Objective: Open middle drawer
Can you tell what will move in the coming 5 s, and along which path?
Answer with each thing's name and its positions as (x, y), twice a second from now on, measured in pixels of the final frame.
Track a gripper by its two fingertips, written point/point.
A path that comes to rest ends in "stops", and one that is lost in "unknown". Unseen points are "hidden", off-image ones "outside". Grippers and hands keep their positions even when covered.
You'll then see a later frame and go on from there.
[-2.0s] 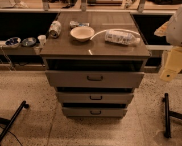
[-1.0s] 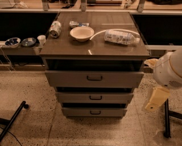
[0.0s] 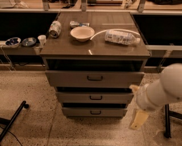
robot gripper: (130, 87)/(132, 128) (125, 97)/(128, 135) (122, 99)/(124, 135) (114, 99)/(117, 132) (110, 102)/(113, 133) (109, 98)/(113, 128) (108, 92)/(111, 120) (108, 89)/(111, 115) (109, 89)/(110, 112) (109, 91)/(111, 112) (109, 93)/(111, 114)

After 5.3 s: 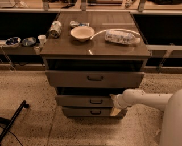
gray middle drawer with black handle: (95, 98) (95, 99) (95, 101) (95, 103) (95, 105) (95, 106) (95, 106) (95, 106) (95, 106) (95, 107) (95, 109)
robot gripper: (110, 95)/(111, 115) (110, 98)/(112, 120) (110, 102)/(114, 124) (111, 107)/(115, 129) (111, 106)/(116, 129) (109, 102)/(114, 123) (105, 100)/(107, 108) (102, 102)/(103, 104) (102, 106)/(102, 107) (101, 110)/(102, 112) (100, 115)/(102, 117)

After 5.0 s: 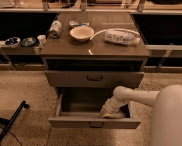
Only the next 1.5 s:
gray middle drawer with black handle: (95, 109) (95, 111) (95, 112) (95, 114)
robot gripper: (100, 115)/(102, 117) (103, 118)/(104, 120) (105, 120)/(106, 123) (106, 122)/(108, 125)

